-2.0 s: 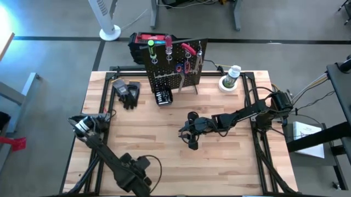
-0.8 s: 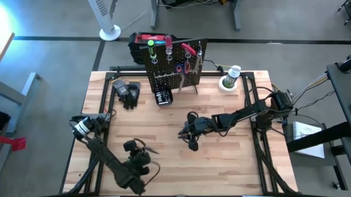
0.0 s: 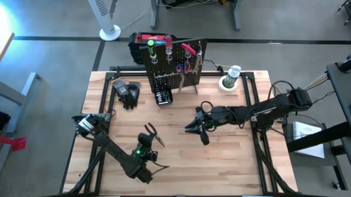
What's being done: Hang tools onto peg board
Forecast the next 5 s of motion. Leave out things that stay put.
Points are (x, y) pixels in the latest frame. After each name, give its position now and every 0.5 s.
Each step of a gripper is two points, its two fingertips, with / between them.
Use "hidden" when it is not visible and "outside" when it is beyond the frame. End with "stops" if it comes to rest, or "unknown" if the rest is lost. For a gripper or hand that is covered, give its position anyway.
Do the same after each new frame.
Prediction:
black-handled pliers: (154, 134) (159, 130) (164, 128) (168, 129) (171, 130) (170, 129) (170, 128) (171, 123) (173, 110) (175, 98) (171, 89)
robot's left gripper: (154, 134)/(154, 135) (158, 129)/(158, 129) (163, 127)/(163, 127) (164, 127)/(163, 127) (170, 129)/(170, 129) (170, 128)/(170, 129) (171, 129)/(170, 129) (171, 128)/(171, 129) (166, 129)/(166, 130) (150, 120)/(151, 120) (148, 117)/(148, 117)
robot's right gripper: (185, 131)/(185, 128) (188, 128)/(187, 124) (187, 125)/(187, 120) (186, 125)/(186, 120) (186, 126)/(186, 120) (182, 121)/(183, 115) (170, 126)/(171, 120) (169, 123)/(169, 122) (170, 112)/(170, 111) (171, 95)/(171, 94) (169, 74)/(170, 74)

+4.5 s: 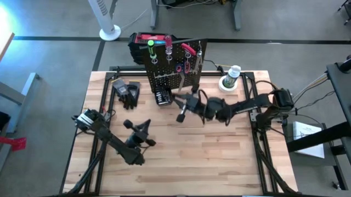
black-handled pliers: (175, 98) (171, 89) (167, 81) (165, 78) (164, 76) (162, 76) (162, 78) (163, 79) (163, 80) stops
robot's right gripper: (171, 95)/(171, 94) (169, 74)/(170, 74) (165, 73)/(166, 73) (165, 73)/(165, 73) (164, 71)/(164, 70) (165, 68)/(166, 67) (164, 71)/(164, 70) (164, 73)/(166, 69) (169, 73)/(172, 70) (166, 77)/(169, 73) (180, 94)/(182, 88)

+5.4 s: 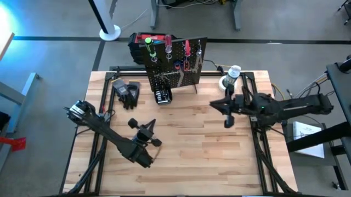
robot's left gripper: (155, 119)/(155, 119) (171, 129)/(171, 129) (189, 164)/(189, 164) (178, 139)/(178, 139) (156, 118)/(156, 118) (156, 118)/(156, 118) (147, 115)/(147, 115) (142, 116)/(142, 116) (141, 118)/(141, 118) stops
robot's right gripper: (209, 103)/(209, 102) (221, 120)/(221, 120) (224, 136)/(224, 136) (228, 136)/(228, 136) (224, 125)/(224, 125) (221, 117)/(221, 117) (222, 117)/(222, 117) (221, 117)/(221, 117) (225, 116)/(225, 116) (229, 115)/(229, 115) (226, 111)/(226, 111)

